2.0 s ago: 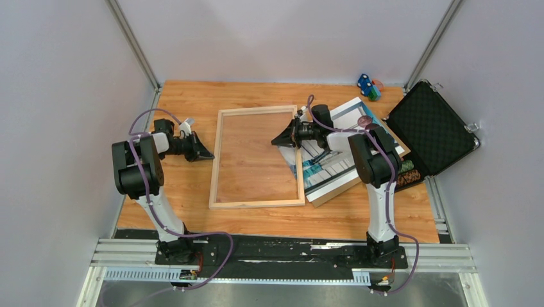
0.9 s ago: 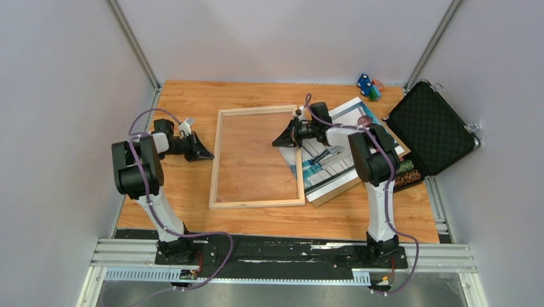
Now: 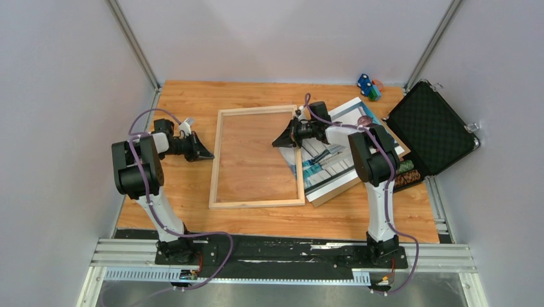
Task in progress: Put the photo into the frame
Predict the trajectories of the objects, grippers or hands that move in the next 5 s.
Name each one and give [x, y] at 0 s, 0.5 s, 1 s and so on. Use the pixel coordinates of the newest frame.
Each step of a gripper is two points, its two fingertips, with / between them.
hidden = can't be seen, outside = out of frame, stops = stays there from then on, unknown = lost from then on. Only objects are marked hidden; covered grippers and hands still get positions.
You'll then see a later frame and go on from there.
robot's left gripper: [214, 157]/[214, 157] [214, 157]/[214, 157] [214, 157]/[214, 157] [214, 157]/[214, 157] [213, 146]/[213, 146] [247, 138]/[249, 138] [264, 150]/[266, 150] stops
robot's right gripper: [272, 144]/[272, 145] [273, 146]/[273, 146] [273, 146]/[274, 148] [271, 145]/[277, 151] [271, 146]/[278, 151] [271, 146]/[278, 151] [271, 146]/[278, 151] [271, 145]/[279, 150] [272, 144]/[281, 148] [275, 143]/[285, 147] [279, 139]/[289, 143]

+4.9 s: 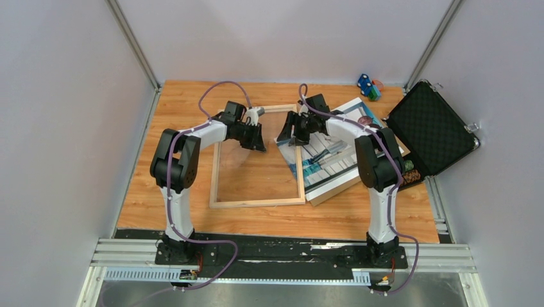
wooden picture frame: [258, 157] [258, 157] [258, 157] [258, 157] [258, 157] [256, 157] [248, 157] [238, 158] [231, 158] [226, 158] [225, 158]
robot's left gripper: [265, 151]/[266, 151] [265, 151]/[266, 152] [265, 152]/[266, 152] [262, 151]/[271, 153] [252, 142]/[268, 147] [221, 134]/[240, 141] [196, 154]/[217, 158] [188, 163]/[209, 165] [182, 161]/[203, 163] [180, 158]/[200, 159] [180, 155]/[201, 156]
robot's right gripper: [278, 140]/[288, 144] [283, 136]/[294, 140] [287, 132]/[298, 135] [288, 129]/[299, 131] [295, 138]/[304, 138] [291, 148]/[299, 148] [281, 155]/[289, 154] [272, 151]/[280, 151] [265, 151]/[273, 151] [261, 152]/[269, 152] [267, 151]/[282, 146]

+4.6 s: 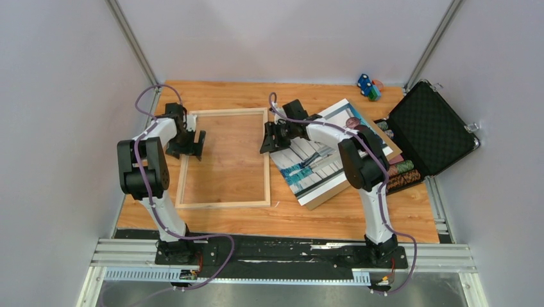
printed photo with white back: [326, 149] [326, 149] [326, 149] [326, 149] [326, 149] [326, 150] [326, 150] [326, 149] [331, 141] [333, 132] [315, 129]
robot's left gripper: [180, 158]/[200, 159] [181, 152]/[202, 153] [212, 121]/[231, 125] [270, 120]/[283, 126] [290, 125]/[303, 131] [296, 129]/[305, 134] [300, 131]/[303, 133] [301, 129]/[302, 130] [302, 125]/[302, 125] [307, 116]/[307, 116] [296, 116]/[296, 116]
robot's right gripper: [261, 152]/[269, 152] [273, 144]/[289, 138] [308, 147]/[326, 139] [329, 164]/[347, 156] [332, 174]/[349, 166] [331, 176]/[348, 168] [333, 176]/[349, 167] [334, 175]/[350, 167] [335, 174]/[351, 166] [336, 165]/[354, 158] [333, 148]/[351, 144]

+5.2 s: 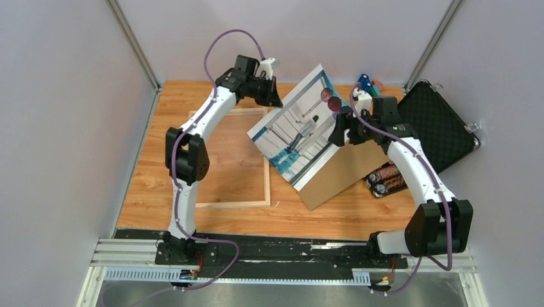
printed photo with white back: [306, 127] [275, 112] [254, 101] [248, 128] [263, 140] [268, 146] [269, 148] [271, 149] [271, 149] [270, 150] [257, 151]
robot's left gripper: [282, 106]/[282, 106] [258, 91]/[258, 91] [235, 71]/[235, 71] [264, 118]/[264, 118] [282, 140]/[282, 140] [294, 148]/[294, 148] [300, 160]/[300, 160] [299, 161]/[307, 166] [296, 155]/[313, 165] [255, 112]/[274, 120] [236, 110]/[256, 119]
robot's right gripper: [329, 139]/[346, 136] [316, 125]/[331, 124] [308, 118]/[322, 118] [303, 120]/[315, 122] [308, 120]/[318, 127] [307, 133]/[316, 144] [302, 139]/[310, 150] [301, 145]/[306, 151] [304, 149]/[304, 149] [300, 144]/[300, 144] [288, 140]/[288, 140]

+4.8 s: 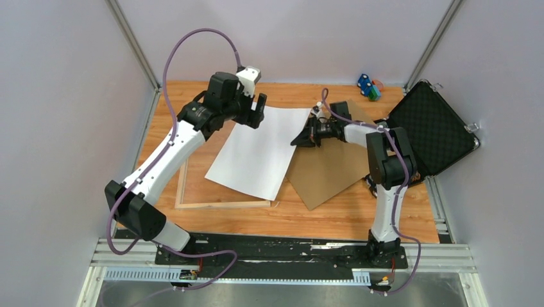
printed photo with white back: [261, 151] [249, 152] [243, 152] [241, 151] [240, 150] [237, 153] [237, 154] [236, 153] [236, 150] stops
robot's left gripper: [243, 108]/[263, 117] [228, 113]/[248, 121] [222, 116]/[243, 124] [219, 117]/[240, 124] [218, 117]/[239, 124] [217, 119]/[237, 126] [213, 117]/[234, 124] [211, 118]/[232, 124] stops
robot's right gripper: [291, 143]/[291, 144] [282, 143]/[282, 143] [276, 143]/[276, 143] [272, 145]/[272, 146] [273, 148]/[273, 148] [271, 152]/[273, 153] [270, 152]/[273, 154] [268, 145]/[269, 146] [268, 142]/[269, 142] [269, 136]/[269, 137] [268, 137]/[269, 137]

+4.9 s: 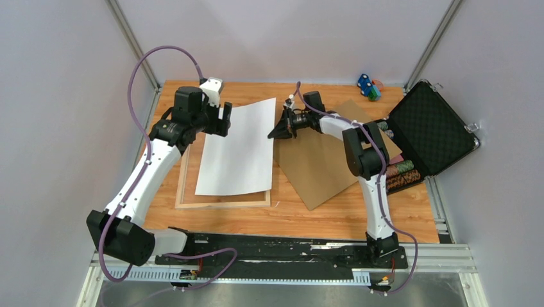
printed photo with white back: [238, 148] [235, 148] [230, 151] [226, 154] [226, 154] [227, 154] [231, 152] [229, 153] [224, 156] stops
robot's right gripper: [269, 137]/[269, 137] [267, 138]/[267, 139] [262, 139]/[263, 141] [258, 146]/[259, 147] [259, 148]/[259, 148] [260, 148]/[260, 148] [264, 143]/[264, 143] [259, 147]/[259, 147] [256, 150]/[256, 150] stops

